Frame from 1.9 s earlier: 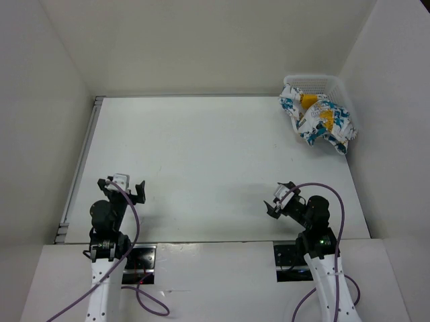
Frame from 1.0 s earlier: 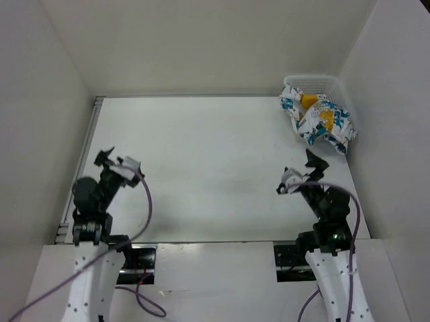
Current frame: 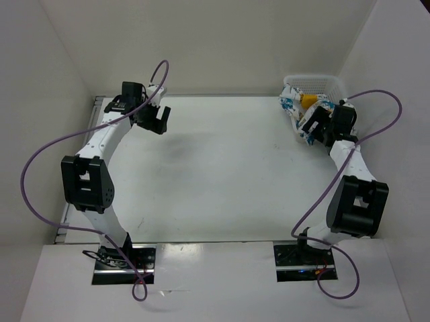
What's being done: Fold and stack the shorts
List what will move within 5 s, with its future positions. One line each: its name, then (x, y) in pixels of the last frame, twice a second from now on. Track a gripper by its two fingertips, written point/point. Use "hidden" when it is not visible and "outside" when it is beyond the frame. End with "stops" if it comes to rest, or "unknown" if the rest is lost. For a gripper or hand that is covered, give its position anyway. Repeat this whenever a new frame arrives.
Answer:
white, teal and yellow printed shorts: (318, 119) (316, 115) (313, 103) (293, 76) (246, 90) (228, 120) (230, 123) (230, 123) (230, 123) (225, 121) (223, 120)
robot's left gripper: (148, 122)/(166, 130) (147, 121)/(166, 130) (147, 120)/(165, 128) (139, 103)/(159, 113) (123, 98)/(146, 109) (169, 125)/(181, 144) (169, 123)/(181, 139) (181, 135)/(181, 135) (184, 121)/(184, 121) (185, 73)/(201, 86) (207, 121)/(216, 137)
robot's right gripper: (305, 126)/(322, 137) (310, 132)/(311, 133) (329, 90)/(329, 90) outside (223, 18)/(223, 18) (247, 95)/(262, 105) (260, 103)/(280, 107) (260, 115)/(278, 116) (242, 137)/(256, 132) (245, 138)/(261, 132) (251, 134)/(268, 131)

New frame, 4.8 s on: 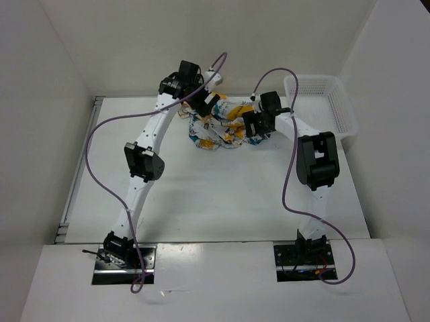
white, teal and yellow printed shorts: (223, 121) (222, 119) (222, 119) (224, 114) (226, 108) (220, 112) (217, 151) (210, 158) stops
robot's left gripper: (198, 100)/(211, 114) (211, 146)/(219, 162) (209, 138)/(218, 150) (212, 150)/(213, 152) (168, 112)/(168, 112) (121, 87)/(121, 87) (133, 164)/(133, 164) (133, 169)/(133, 169) (132, 163)/(132, 163) (135, 158)/(135, 158) (136, 157)/(136, 157)
robot's right gripper: (248, 135)/(265, 131) (251, 133)/(266, 130) (250, 133)/(265, 131) (257, 134)/(258, 134) (268, 90)/(268, 90) (270, 97)/(270, 97) (260, 160)/(273, 158) (246, 178)/(261, 172) (233, 154)/(253, 152) (233, 180)/(252, 190) (236, 193)/(252, 204)

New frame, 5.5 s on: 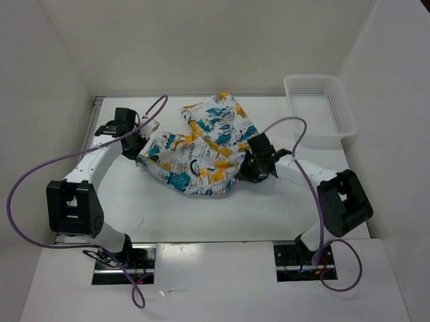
white, teal and yellow printed shorts: (205, 149) (197, 102) (183, 110) (170, 131) (191, 144) (221, 136) (224, 146) (225, 153) (226, 154) stops
robot's left gripper: (134, 156)/(134, 156) (96, 75)/(96, 75) (85, 88)/(85, 88) (41, 36)/(41, 36) (135, 65)/(135, 65) (164, 86)/(164, 86) (160, 150)/(160, 150) (164, 160)/(164, 160) (163, 168)/(169, 178) (193, 155)/(200, 172) (196, 175)/(202, 188)
robot's right gripper: (237, 178)/(237, 178) (242, 60)/(242, 60) (238, 108)/(238, 108) (242, 109)/(242, 109) (255, 113)/(255, 113) (261, 120)/(261, 120) (273, 140)/(273, 140) (280, 152)/(284, 155) (272, 154)/(291, 159) (262, 150)/(265, 150) (263, 169)/(264, 169)

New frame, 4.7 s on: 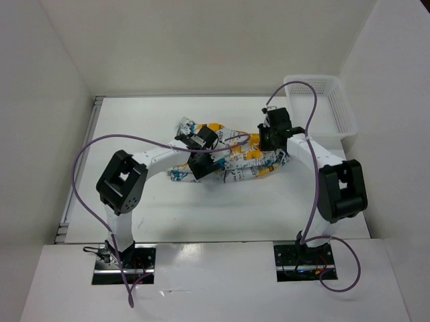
white, teal and yellow printed shorts: (226, 154) (224, 159) (224, 160) (224, 160) (223, 160) (222, 162) (220, 162) (220, 163) (208, 151) (195, 144) (187, 145)
robot's left gripper: (193, 161)/(201, 177) (196, 180)/(202, 193) (192, 152)/(202, 167) (159, 173)/(175, 179) (168, 187)/(182, 189) (158, 181)/(172, 180) (160, 180)/(174, 176) (169, 190)/(174, 189) (171, 176)/(171, 176) (136, 154)/(147, 155) (124, 156)/(140, 153)
robot's right gripper: (260, 148)/(262, 148) (263, 172)/(264, 172) (266, 150)/(272, 150) (270, 162)/(290, 168) (274, 168)/(274, 168) (272, 175)/(272, 175) (270, 176)/(270, 176) (269, 173)/(269, 173) (252, 168)/(252, 168) (235, 163)/(235, 163) (232, 161)/(232, 161)

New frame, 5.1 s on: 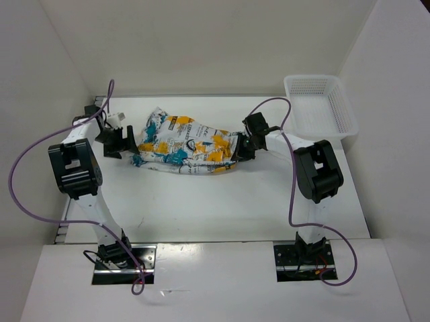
white, teal and yellow printed shorts: (185, 145) (185, 145) (185, 145) (185, 145) (185, 145) (186, 145) (187, 144) (203, 142) (215, 148) (215, 151) (218, 152)
robot's left gripper: (123, 157)/(139, 153) (122, 139)/(141, 138) (119, 158)/(138, 160) (122, 163)/(141, 163) (124, 162)/(139, 155) (135, 162)/(142, 158) (144, 158)/(144, 158) (171, 123)/(171, 123) (223, 140)/(223, 140) (218, 163)/(218, 163) (227, 166)/(228, 167)
robot's right gripper: (232, 161)/(232, 161) (232, 161)/(232, 161) (232, 161)/(232, 161) (232, 161)/(232, 161) (232, 161)/(232, 161) (232, 160)/(232, 160) (233, 160)/(233, 160) (234, 160)/(234, 160) (234, 158)/(234, 158) (233, 160)/(238, 161) (246, 156)/(263, 161)

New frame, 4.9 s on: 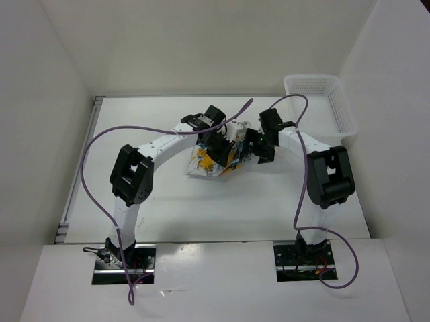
white, teal and yellow printed shorts: (217, 152) (220, 153) (221, 152) (222, 152) (221, 153) (217, 155) (217, 156) (217, 156) (217, 156) (205, 160) (206, 159)
robot's left gripper: (226, 166)/(227, 166) (242, 166)/(245, 172) (195, 148)/(202, 152) (199, 167)/(206, 170) (200, 170)/(209, 175) (196, 167)/(211, 173) (167, 131)/(186, 138) (131, 134)/(152, 135) (127, 134)/(148, 135) (123, 132)/(144, 133) (141, 145)/(159, 145)
robot's right gripper: (241, 157)/(258, 162) (261, 131)/(270, 134) (235, 131)/(235, 131) (232, 136)/(232, 136) (228, 127)/(228, 127) (228, 104)/(229, 103) (270, 130)/(270, 130) (271, 137)/(271, 137) (269, 154)/(269, 154) (240, 182)/(240, 182) (255, 161)/(255, 161)

